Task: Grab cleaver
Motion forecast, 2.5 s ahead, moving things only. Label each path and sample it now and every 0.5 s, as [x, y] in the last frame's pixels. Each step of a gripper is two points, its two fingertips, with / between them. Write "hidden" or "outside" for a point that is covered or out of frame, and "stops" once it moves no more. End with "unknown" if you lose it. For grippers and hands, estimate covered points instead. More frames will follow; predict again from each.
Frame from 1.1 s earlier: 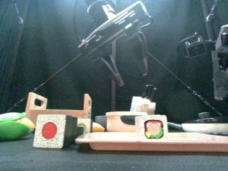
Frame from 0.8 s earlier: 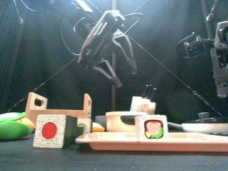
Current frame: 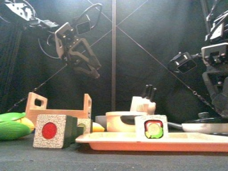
pink tray: [157, 142] [157, 142] [157, 142] [157, 142] [156, 140] [155, 135]
sushi block with multicolored filling: [151, 128] [151, 128] [151, 128] [151, 128] [150, 127] [147, 122]
left gripper: [98, 78]/[100, 68] [82, 86]/[80, 75] [77, 75]/[71, 62] [77, 73]/[70, 59] [77, 75]/[71, 61] [77, 76]/[71, 62]
right gripper: [219, 117]/[226, 119] [219, 126]/[226, 128] [221, 134]/[227, 136] [218, 134]/[224, 137] [216, 131]/[220, 133] [210, 120]/[213, 122]

